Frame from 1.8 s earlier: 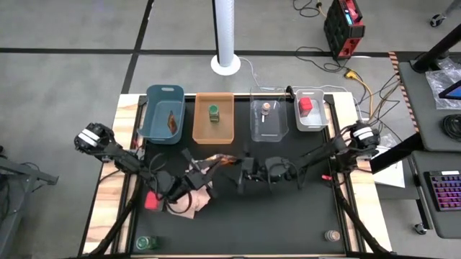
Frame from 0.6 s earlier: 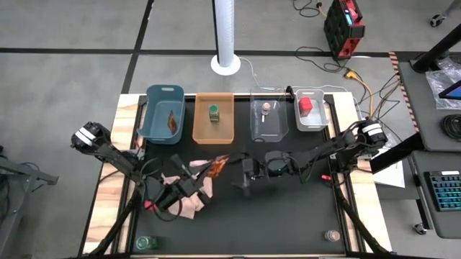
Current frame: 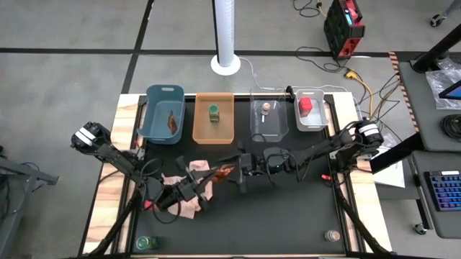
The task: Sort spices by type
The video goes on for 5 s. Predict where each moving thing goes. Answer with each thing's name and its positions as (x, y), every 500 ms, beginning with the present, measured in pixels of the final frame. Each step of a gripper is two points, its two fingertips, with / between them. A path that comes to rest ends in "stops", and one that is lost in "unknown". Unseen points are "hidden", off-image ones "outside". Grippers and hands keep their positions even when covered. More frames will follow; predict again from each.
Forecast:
orange-brown spice packet: (221, 173) (222, 171) (223, 170) (224, 170) (226, 170) (227, 171) (232, 172) (236, 175) (236, 178) (234, 178) (232, 176)
left gripper: (215, 170)/(217, 172) (205, 164)/(213, 171) (202, 161)/(211, 171) (210, 162)/(214, 175) (217, 162)/(217, 179) (222, 163)/(219, 180) (221, 166)/(217, 183) (218, 172)/(215, 189) (221, 173)/(219, 189) (225, 172)/(223, 184) (229, 172)/(229, 175)
right gripper: (218, 160)/(223, 178) (221, 164)/(224, 176) (223, 167)/(225, 174) (226, 168)/(227, 173) (229, 169)/(229, 172) (231, 169)/(231, 172) (236, 170)/(236, 173) (240, 173)/(240, 176) (239, 175)/(239, 178) (238, 174)/(239, 179) (237, 171)/(238, 180)

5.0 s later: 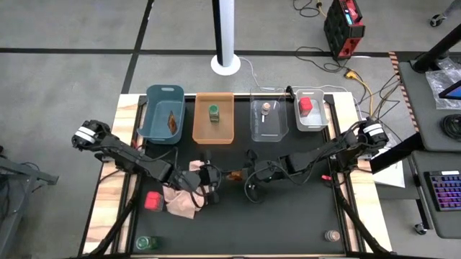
orange-brown spice packet: (232, 176) (206, 152) (198, 151) (196, 150) (195, 150) (195, 149) (194, 149) (194, 150) (195, 150) (198, 150) (201, 152)
left gripper: (230, 172)/(230, 175) (204, 152)/(205, 155) (197, 149)/(200, 153) (198, 147)/(208, 154) (197, 150)/(209, 156) (195, 152)/(207, 159) (194, 151)/(204, 159) (193, 149)/(202, 157) (193, 149)/(201, 156) (196, 148)/(199, 153) (201, 152)/(204, 154)
right gripper: (237, 170)/(238, 180) (243, 148)/(242, 166) (248, 144)/(245, 161) stops

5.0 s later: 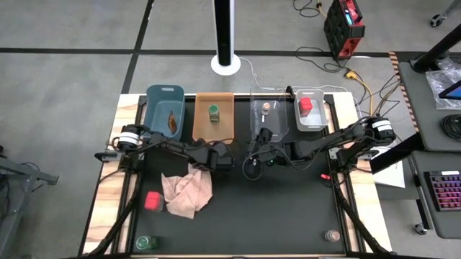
orange-brown spice packet: (201, 152) hidden hidden hidden (223, 169) stops
left gripper: (200, 151)/(203, 154) (213, 158)/(216, 161) (216, 161)/(219, 164) (218, 167)/(224, 171) (216, 174)/(230, 183) (220, 180)/(231, 194) (220, 178)/(230, 188) (220, 177)/(230, 187) (220, 176)/(229, 184) (221, 175)/(228, 182) (222, 174)/(227, 179)
right gripper: (249, 142)/(246, 159) (249, 142)/(246, 159) (249, 142)/(245, 159) (250, 146)/(247, 162) (257, 151)/(256, 168) (261, 154)/(261, 172) (261, 156)/(260, 173) (256, 158)/(256, 175) (248, 163)/(249, 179) (239, 168)/(241, 183) (232, 171)/(235, 184)

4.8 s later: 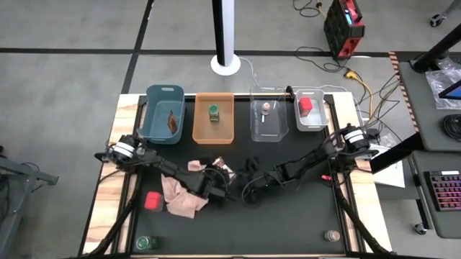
orange-brown spice packet: (223, 170) (224, 171) (225, 171) (229, 172) (231, 173) (230, 177) (231, 180) (232, 185) stops
left gripper: (221, 174)/(227, 180) (222, 174)/(226, 179) (223, 174)/(225, 178) (223, 176)/(228, 184) (222, 177)/(230, 189) (223, 179)/(229, 187) (226, 182)/(228, 185) (227, 186)/(228, 189) (223, 186)/(223, 190) (221, 184)/(221, 191) (222, 181)/(222, 191)
right gripper: (234, 171)/(237, 186) (230, 170)/(232, 182) (228, 170)/(229, 177) (231, 172)/(232, 175) (232, 173)/(234, 176) (232, 174)/(234, 178) (235, 171)/(239, 181) (247, 170)/(253, 187) (243, 171)/(248, 189) (236, 173)/(240, 189) (234, 176)/(238, 186)

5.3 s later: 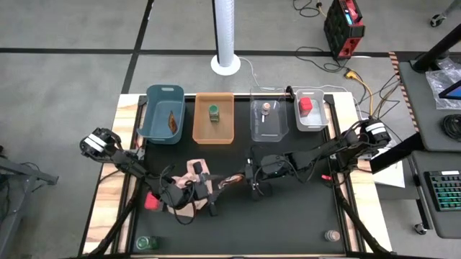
orange-brown spice packet: (230, 181) (232, 177) (226, 166) (217, 149) (217, 136) (199, 123) hidden hidden hidden (159, 127) (159, 127)
left gripper: (223, 177)/(224, 189) (223, 176)/(224, 181) (219, 169)/(220, 171) (210, 152)/(212, 154) (209, 137)/(211, 139) (193, 125)/(195, 127) (168, 122)/(170, 124) (158, 125)/(161, 126) (158, 127)/(161, 128) (158, 130)/(161, 130) (156, 131)/(162, 132)
right gripper: (235, 178)/(236, 181) (236, 172)/(238, 180) (235, 165)/(240, 179) (241, 147)/(245, 164) (245, 132)/(248, 150) (244, 130)/(246, 147) stops

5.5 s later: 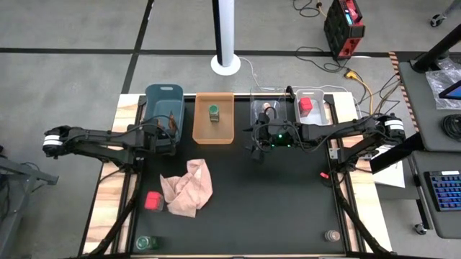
left gripper: (155, 131)/(164, 132) (154, 129)/(166, 131) (158, 134)/(171, 137) (169, 142)/(181, 148) (197, 151)/(205, 162) (249, 156)/(251, 172) (260, 133)/(262, 147) (230, 127)/(233, 135) (218, 135)/(220, 140) (223, 139)/(224, 144) (230, 146)/(230, 150)
right gripper: (242, 130)/(244, 147) (242, 129)/(244, 146) (242, 134)/(244, 151) (241, 140)/(244, 156) stops

